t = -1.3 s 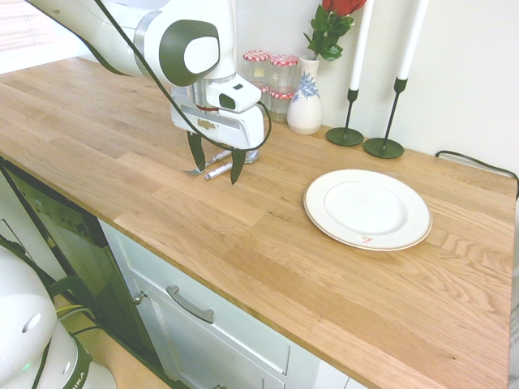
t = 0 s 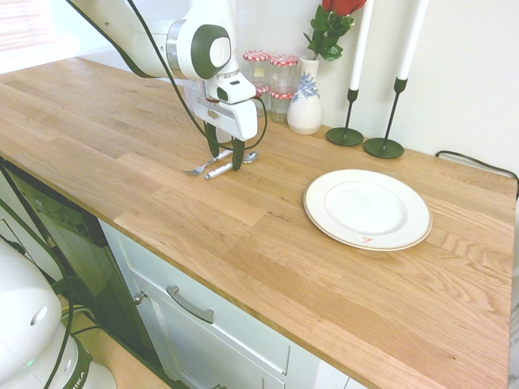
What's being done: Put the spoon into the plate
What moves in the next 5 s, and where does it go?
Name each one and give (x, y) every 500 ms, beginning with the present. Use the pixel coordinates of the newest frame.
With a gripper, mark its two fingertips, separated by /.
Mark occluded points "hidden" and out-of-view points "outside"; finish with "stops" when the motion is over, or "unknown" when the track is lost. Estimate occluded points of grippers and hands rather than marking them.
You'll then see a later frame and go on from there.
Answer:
spoon with white handle: (232, 165) (232, 165) (232, 165) (232, 165) (232, 165) (234, 165) (240, 149) (280, 142) (334, 170) (354, 192) (355, 195)
gripper: (236, 167)/(217, 154) (238, 172)/(219, 159) (237, 174)/(218, 162) (233, 173)/(217, 162) (227, 173)/(217, 166) (221, 171)/(220, 170) (227, 155)/(226, 154) (273, 142)/(271, 141) (322, 180)/(321, 179) (343, 201)/(341, 200) (344, 208)/(343, 207)

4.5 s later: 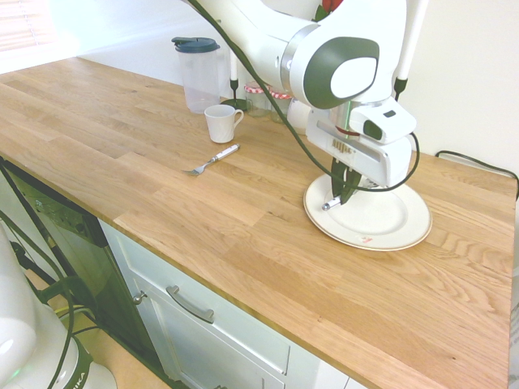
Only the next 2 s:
spoon with white handle: (354, 192) (355, 195) (357, 197) (361, 199) (362, 201)
gripper: (343, 200)/(341, 199) (344, 208)/(343, 207) (347, 203)/(346, 202) (354, 201)/(350, 198) (326, 162)/(308, 154)

